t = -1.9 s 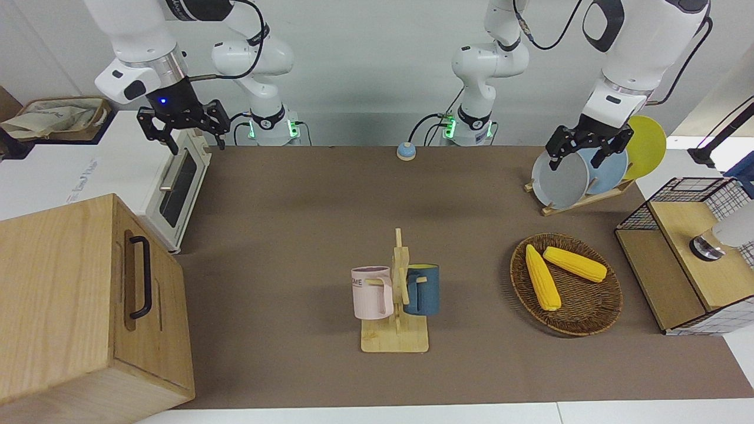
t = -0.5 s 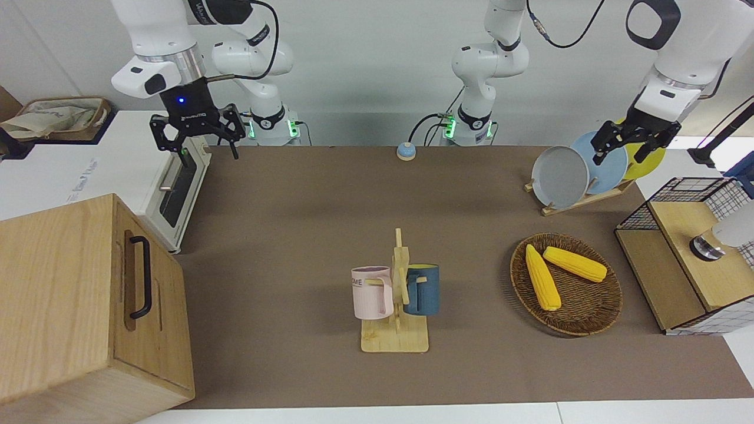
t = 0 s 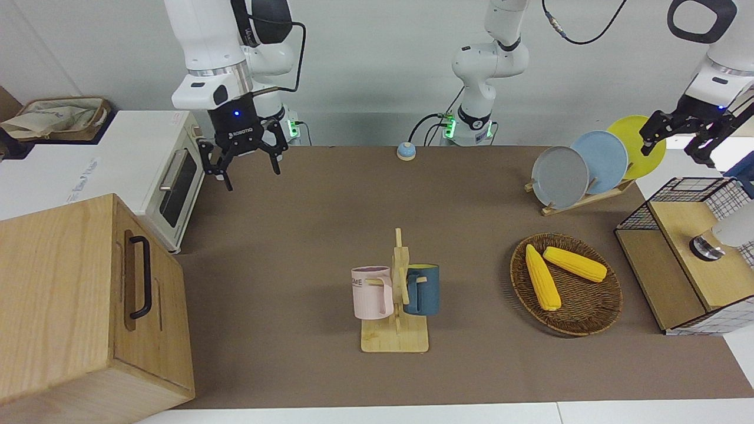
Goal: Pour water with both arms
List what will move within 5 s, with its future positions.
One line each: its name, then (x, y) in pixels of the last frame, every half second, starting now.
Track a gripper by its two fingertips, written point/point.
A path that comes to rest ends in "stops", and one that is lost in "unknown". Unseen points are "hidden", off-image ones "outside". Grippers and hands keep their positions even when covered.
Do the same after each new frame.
left gripper: (230, 191)/(279, 174) (275, 224)/(317, 203) (295, 244)/(332, 221) (314, 256)/(347, 234) (329, 272)/(358, 247) (339, 285)/(366, 259) (343, 290)/(366, 266) (348, 293)/(366, 271) (350, 293)/(364, 275) (351, 292)/(359, 280) (352, 291)/(357, 281)
right gripper: (646, 154)/(697, 160) (673, 156)/(715, 160) (701, 166)/(739, 167) (718, 196)/(751, 189) (725, 218)/(753, 211) (720, 232)/(753, 226) (722, 236)/(750, 228) stops

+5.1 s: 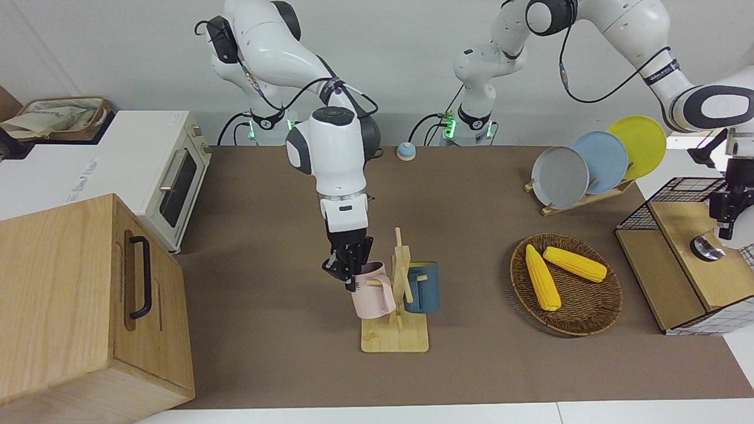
pink mug: (372, 291) (372, 289) (372, 288) (372, 288) (366, 286) (344, 281) (322, 276) (288, 259) (291, 223) (326, 208) (368, 193)
white bottle with silver cap: (729, 233) (729, 232) (730, 231) (731, 229) (732, 224) (734, 208) (736, 191) (733, 167) (723, 151) (709, 139) (661, 146)
left gripper: (352, 291)/(357, 281) (352, 291)/(357, 281) (352, 290)/(357, 281) (352, 290)/(357, 281) (346, 288)/(351, 279) (323, 282)/(328, 273) (300, 277)/(306, 267) (266, 260)/(272, 250) (270, 225)/(277, 218) (304, 206)/(312, 199) (349, 185)/(357, 180)
right gripper: (726, 239)/(745, 227) (727, 238)/(746, 226) (728, 236)/(747, 224) (729, 234)/(747, 223) (731, 229)/(749, 217) (737, 211)/(751, 201) (742, 194)/(753, 184) (742, 167)/(753, 160) (730, 154)/(752, 146) (698, 149)/(726, 137) (642, 157)/(678, 143)

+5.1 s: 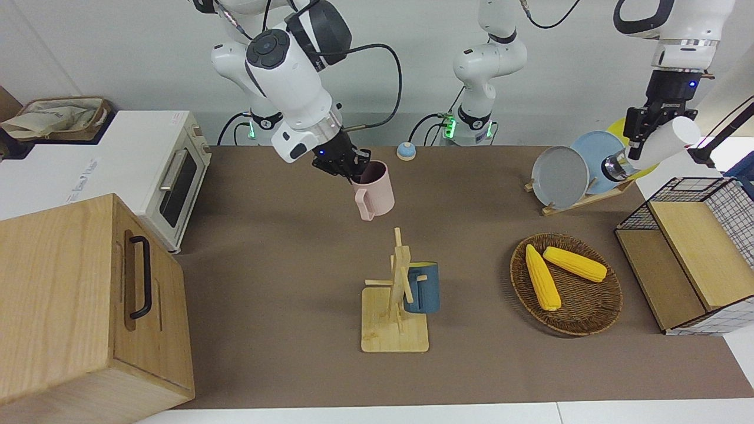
pink mug: (373, 191) (412, 187) (448, 199) (456, 222) (461, 239) stops
white bottle with silver cap: (654, 147) (612, 146) (597, 141) (579, 138) (568, 139) (563, 139) (562, 140) (562, 140) (561, 141) (558, 142) (554, 143)
left gripper: (355, 183)/(363, 178) (396, 177)/(403, 173) (435, 190)/(442, 185) (447, 214)/(453, 209) (452, 230)/(458, 225) (456, 231)/(462, 226) (457, 232)/(464, 226) (457, 233)/(471, 226) (455, 232)/(475, 226) (416, 222)/(451, 224) (361, 216)/(401, 215)
right gripper: (634, 158)/(672, 144) (594, 156)/(628, 142) (580, 152)/(614, 139) (562, 148)/(595, 137) (550, 148)/(583, 138) (545, 150)/(578, 138) (544, 151)/(577, 139) (544, 151)/(577, 139) (543, 152)/(576, 140) (540, 153)/(573, 141) (536, 154)/(569, 142)

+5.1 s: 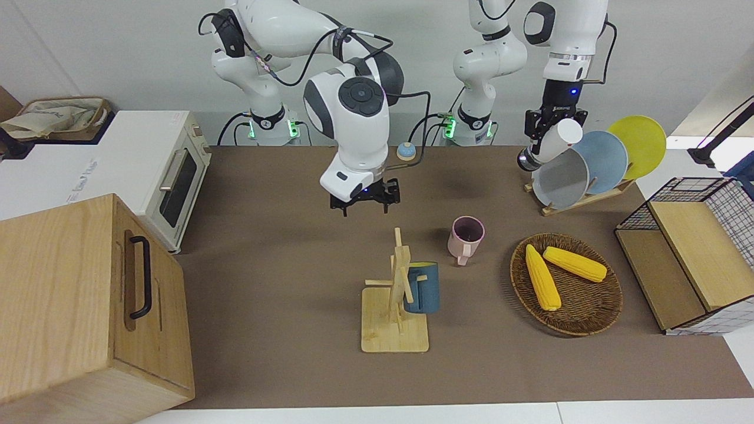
white bottle with silver cap: (553, 144) (535, 146) (514, 154) (502, 165) (492, 179) (485, 189) (481, 192) (481, 195) (479, 197) stops
left gripper: (345, 216)/(386, 212) (271, 214)/(316, 204) (215, 194)/(263, 186) (195, 166)/(243, 161) (191, 163)/(239, 159) stops
right gripper: (535, 154)/(568, 143) (517, 154)/(551, 146) (497, 160)/(531, 154) (487, 170)/(519, 165) (477, 184)/(510, 179) (468, 193)/(502, 189) (464, 196)/(498, 194) (465, 196)/(498, 196) (464, 196)/(494, 198) stops

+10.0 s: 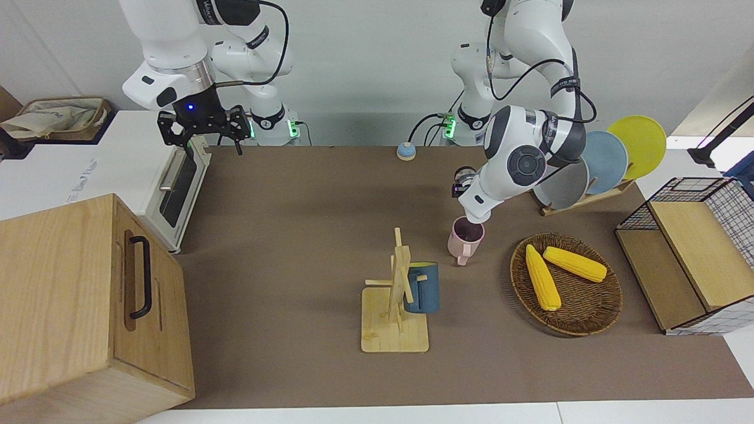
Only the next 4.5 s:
white bottle with silver cap: (472, 196) (472, 196) (471, 195) (470, 194) (472, 193) (474, 192) (475, 193) (478, 191) (492, 192) (505, 194)
right gripper: (458, 197)/(487, 197) (458, 197)/(486, 197) (457, 197)/(485, 197) (456, 195)/(484, 195) (457, 194)/(486, 195) (458, 192)/(488, 194) (458, 195)/(492, 194) (460, 195)/(495, 191) (475, 198)/(510, 192) (489, 203)/(522, 194)

